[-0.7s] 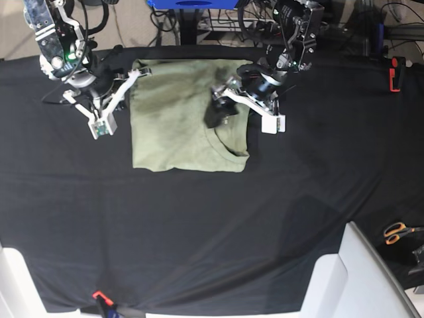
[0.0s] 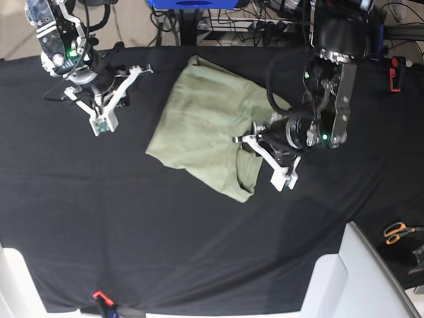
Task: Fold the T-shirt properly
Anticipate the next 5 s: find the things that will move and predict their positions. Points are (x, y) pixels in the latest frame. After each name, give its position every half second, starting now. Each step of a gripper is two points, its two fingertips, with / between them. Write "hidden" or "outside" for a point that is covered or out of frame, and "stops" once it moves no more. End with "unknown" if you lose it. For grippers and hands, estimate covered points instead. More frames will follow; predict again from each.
green T-shirt: (217, 127) (217, 128) (217, 133) (203, 133) (191, 130) (188, 129) (192, 133) (196, 138) (199, 141) stops
robot's left gripper: (247, 145)/(245, 145) (247, 152)/(244, 150) (251, 160)/(250, 157) (204, 163)/(203, 160) (192, 161)/(191, 159) (186, 160)/(185, 157) (196, 172)/(195, 169) (198, 171)/(197, 168) (209, 194)/(200, 172) (193, 243)/(172, 211) (208, 118)/(208, 118)
robot's right gripper: (128, 108)/(127, 108) (134, 108)/(134, 108) (135, 106)/(135, 107) (135, 108)/(134, 108) (134, 115)/(134, 115) (136, 120)/(136, 120) (137, 122)/(137, 122) (137, 122)/(137, 122) (139, 120)/(138, 120) (139, 118)/(139, 118) (137, 103)/(137, 104)

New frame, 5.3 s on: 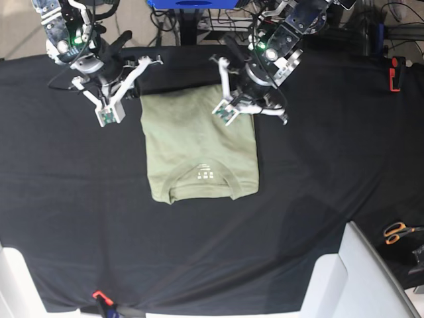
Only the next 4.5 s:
robot's left gripper: (231, 111)/(231, 111) (250, 89)/(250, 89) (274, 93)/(274, 93) (317, 62)/(317, 62) (318, 65)/(318, 65) (312, 76)/(312, 76) (310, 75)/(310, 74) (304, 14)/(304, 14) outside (265, 3)/(265, 3)
robot's right gripper: (137, 100)/(136, 100) (137, 93)/(137, 94) (140, 93)/(139, 93) (174, 123)/(173, 123) (148, 103)/(148, 103) (160, 124)/(160, 124) (144, 117)/(144, 117) (107, 58)/(107, 58) outside (102, 5)/(102, 6)

